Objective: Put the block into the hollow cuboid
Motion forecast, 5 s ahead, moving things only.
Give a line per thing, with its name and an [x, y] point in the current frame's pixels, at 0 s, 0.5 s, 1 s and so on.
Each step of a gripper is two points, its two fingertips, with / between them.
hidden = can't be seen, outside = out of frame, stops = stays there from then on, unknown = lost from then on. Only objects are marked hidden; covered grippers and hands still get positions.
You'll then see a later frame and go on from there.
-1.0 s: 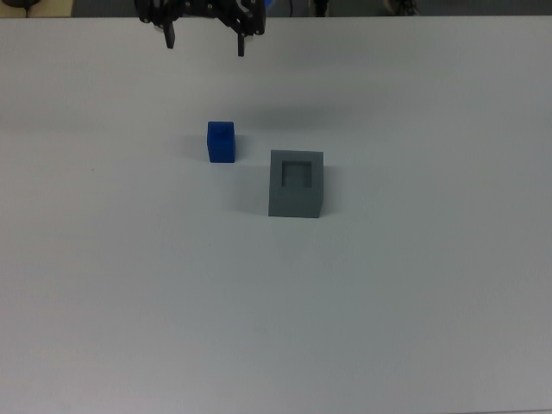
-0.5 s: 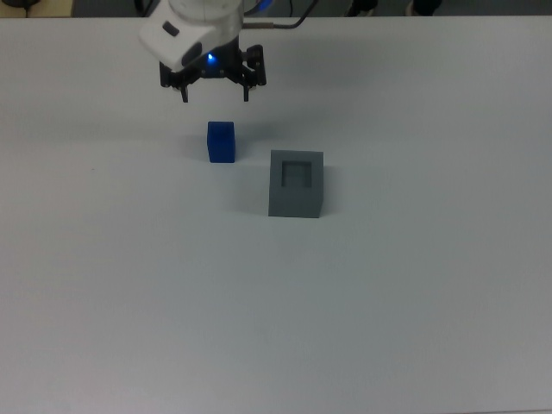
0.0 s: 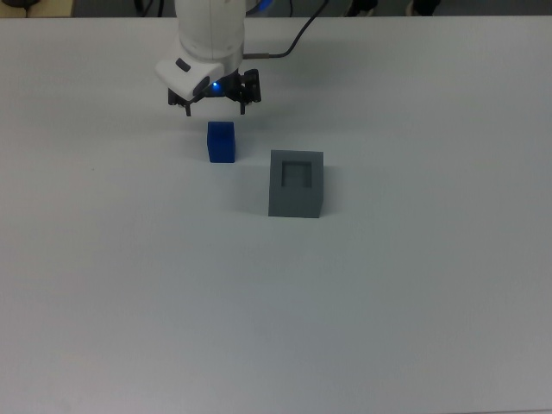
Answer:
blue block: [221, 141] [221, 141] [216, 136] [229, 125] [291, 152] [297, 164] [297, 166] [297, 166] [297, 166] [297, 163] [296, 161]
gripper: [193, 113]/[242, 111] [196, 131]/[243, 131] [205, 132]/[231, 132] [207, 114]/[237, 114] [281, 146]/[310, 145] [285, 153]/[314, 156] stops

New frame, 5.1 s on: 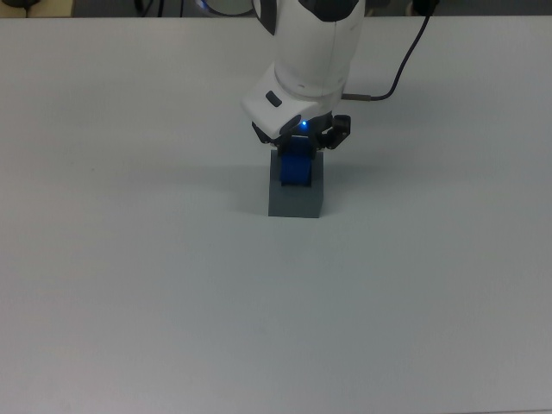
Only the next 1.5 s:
gripper: [283, 151]/[312, 154] [284, 153]/[313, 156] [287, 159]/[316, 161] [270, 139]/[326, 144]

